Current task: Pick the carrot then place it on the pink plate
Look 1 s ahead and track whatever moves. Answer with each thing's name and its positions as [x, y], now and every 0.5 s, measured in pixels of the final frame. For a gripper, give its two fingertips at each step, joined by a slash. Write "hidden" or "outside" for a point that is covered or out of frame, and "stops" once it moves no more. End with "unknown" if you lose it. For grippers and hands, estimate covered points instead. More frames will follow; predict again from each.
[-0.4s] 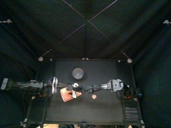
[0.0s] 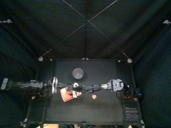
orange toy carrot: [70, 94] [68, 98] [68, 97]
right gripper: [70, 88]/[69, 94] [75, 80]/[74, 87] [91, 80]/[91, 86]

